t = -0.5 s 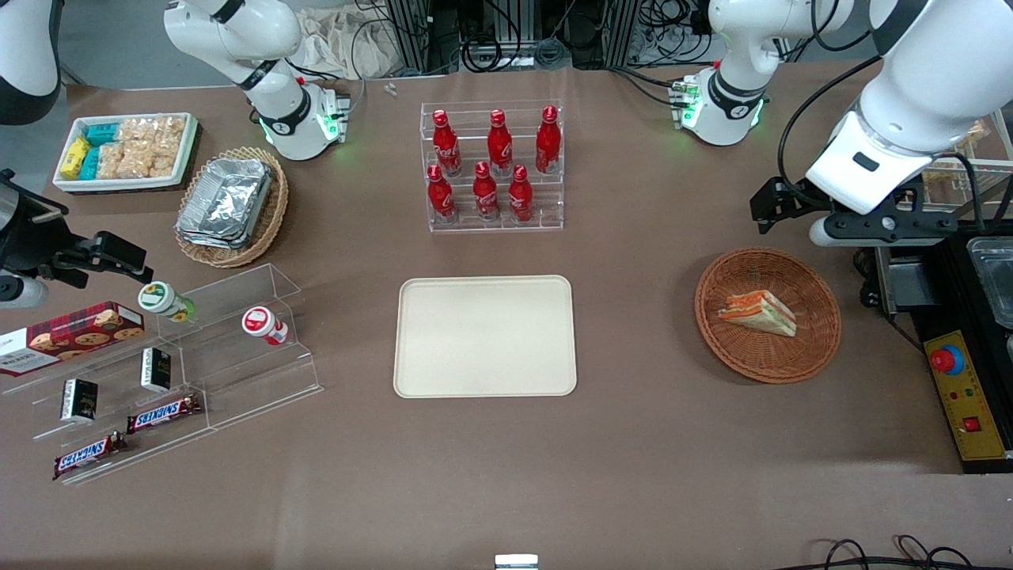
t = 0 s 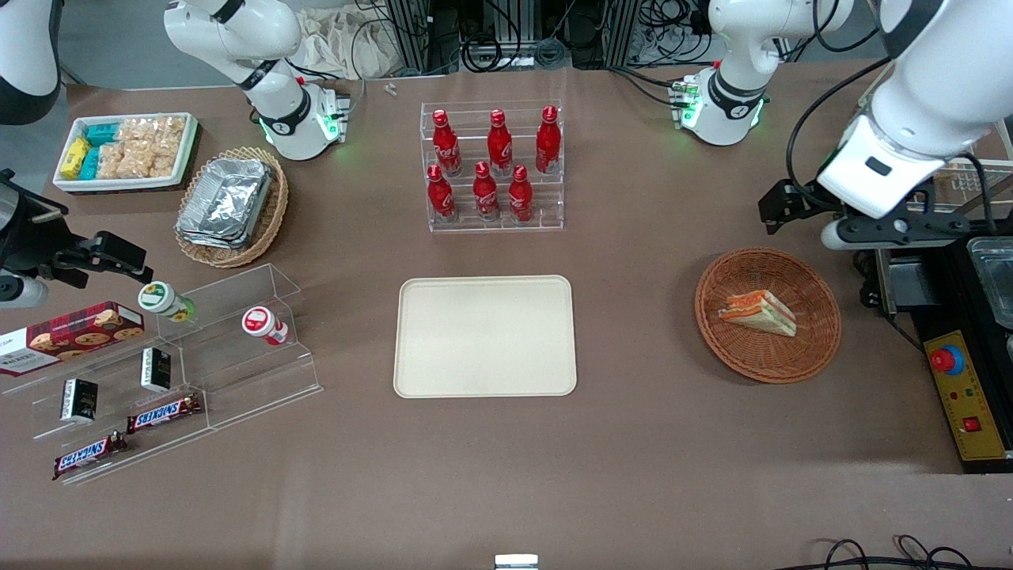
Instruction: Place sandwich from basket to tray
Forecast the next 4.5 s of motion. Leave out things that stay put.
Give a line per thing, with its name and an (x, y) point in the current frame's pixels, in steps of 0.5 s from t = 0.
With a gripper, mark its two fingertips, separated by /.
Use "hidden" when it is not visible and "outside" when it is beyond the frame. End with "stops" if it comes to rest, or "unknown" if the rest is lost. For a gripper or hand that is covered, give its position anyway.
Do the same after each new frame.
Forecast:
wrapped triangular sandwich: (760, 312) (760, 312) (760, 312) (760, 310) (760, 306) (710, 279) (617, 285) (555, 317) (554, 329) (554, 329)
gripper: (770, 231)/(836, 227) (800, 288)/(838, 253) (765, 315)/(781, 275) (763, 328)/(773, 289) (767, 319)/(771, 303) (755, 265)/(763, 258) (600, 271)/(610, 269) (547, 305)/(556, 306) (546, 323)/(565, 325) (549, 328)/(597, 328)

